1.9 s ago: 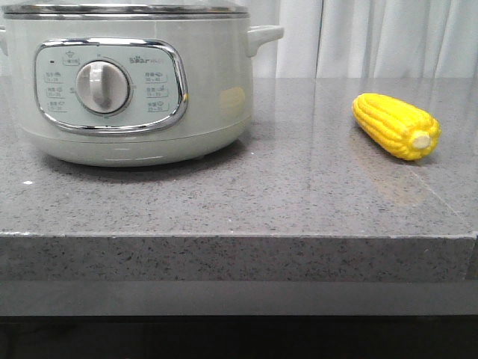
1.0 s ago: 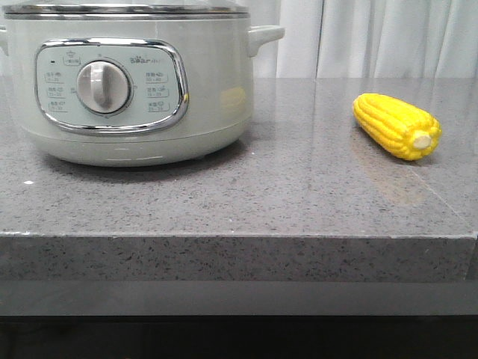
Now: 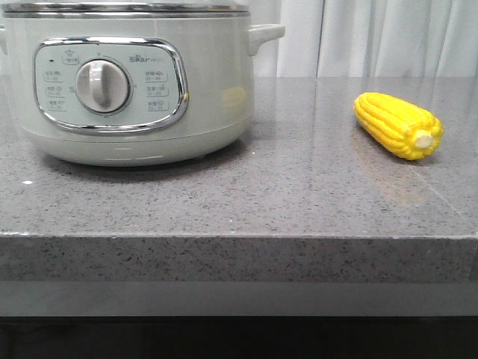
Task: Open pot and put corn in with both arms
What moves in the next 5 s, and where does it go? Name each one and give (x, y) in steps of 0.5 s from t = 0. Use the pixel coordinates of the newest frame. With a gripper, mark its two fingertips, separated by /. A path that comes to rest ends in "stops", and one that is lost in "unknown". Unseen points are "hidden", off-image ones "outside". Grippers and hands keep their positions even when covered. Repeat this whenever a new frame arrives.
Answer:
robot's right gripper: outside outside outside outside outside outside outside outside outside outside (465, 48)/outside

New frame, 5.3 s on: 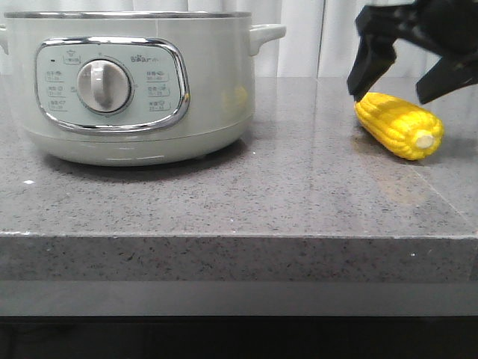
yellow corn cob: (397, 126) (393, 102) (387, 64) hidden hidden hidden hidden hidden hidden hidden hidden
robot's right gripper: (380, 78)/(434, 87) (378, 105)/(406, 109) outside outside (148, 11)/(187, 20) (151, 0)/(183, 9) outside outside outside outside outside

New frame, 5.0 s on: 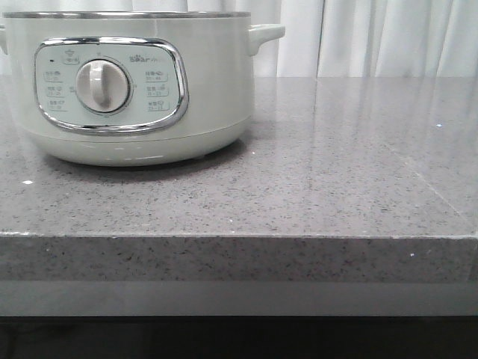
glass pot lid with metal rim: hidden hidden (140, 3) (136, 5) (128, 5) stops

